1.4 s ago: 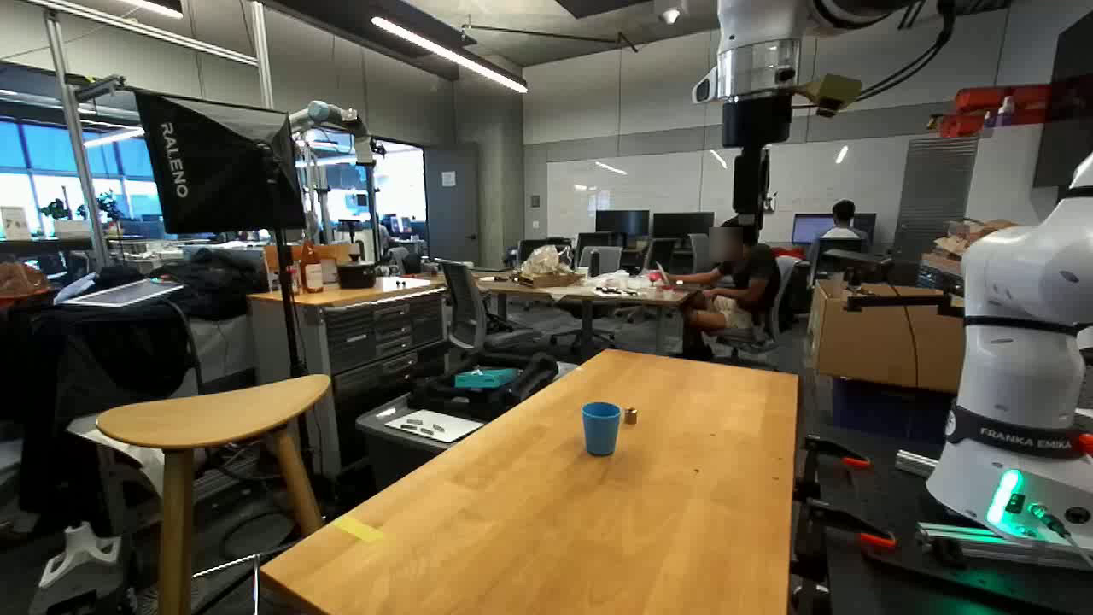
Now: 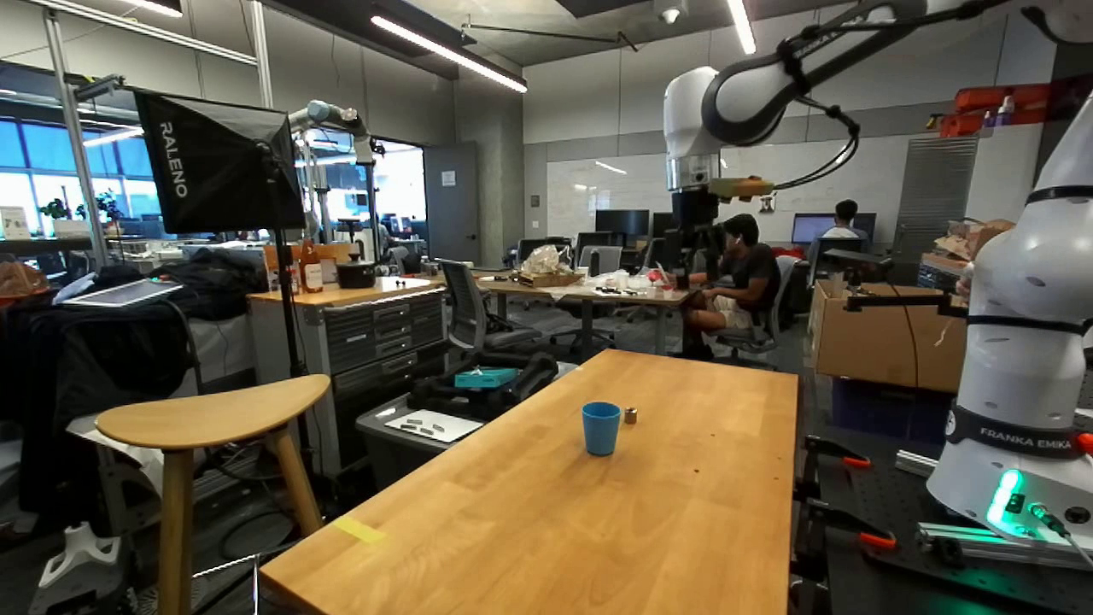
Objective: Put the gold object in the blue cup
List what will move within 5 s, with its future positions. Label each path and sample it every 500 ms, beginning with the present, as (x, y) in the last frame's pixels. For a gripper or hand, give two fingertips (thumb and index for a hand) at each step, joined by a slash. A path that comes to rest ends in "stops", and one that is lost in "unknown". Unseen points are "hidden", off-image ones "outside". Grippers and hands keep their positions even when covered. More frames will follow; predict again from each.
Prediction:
small gold object: (630, 415) (630, 415) (630, 415) (630, 415) (630, 415) (630, 415) (631, 415) (633, 415) (622, 387) (608, 366) (604, 387)
human hand: outside outside outside (903, 318)/(888, 330) (899, 329)/(883, 338) (892, 325)/(875, 334) (895, 323)/(878, 333) (918, 308)/(901, 318) (940, 284)/(922, 293) (943, 273)/(925, 281) (913, 291)/(896, 301)
gripper: (712, 279)/(685, 288) (691, 326)/(659, 334) (690, 346)/(658, 356) (673, 367)/(639, 376) (671, 389)/(637, 400) (665, 408)/(631, 419) (649, 410)/(624, 416) (641, 416)/(628, 418) (628, 391)/(616, 392) (615, 360)/(602, 360) (607, 376)/(594, 377)

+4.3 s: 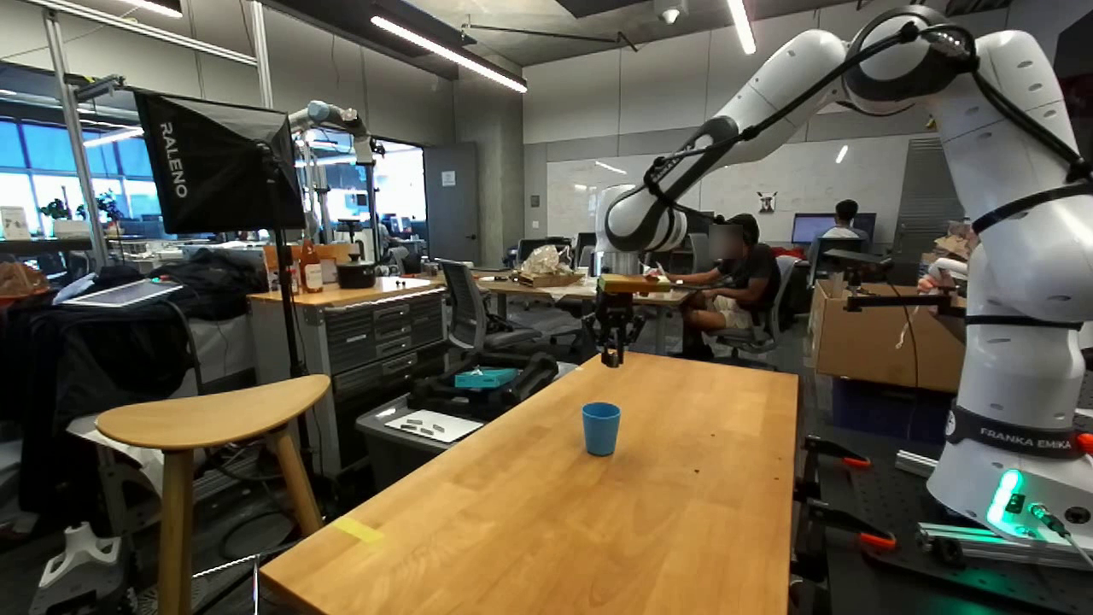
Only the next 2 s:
small gold object: (610, 359) (606, 380) (602, 400) hidden hidden
human hand: (953, 266)/(934, 275) (923, 285)/(905, 294) (894, 303)/(877, 313) (894, 307)/(877, 316) (919, 279)/(902, 289)
gripper: (620, 363)/(607, 364) (607, 367)/(593, 367) (610, 400)/(596, 401) (608, 414)/(594, 416) (616, 404)/(587, 406)

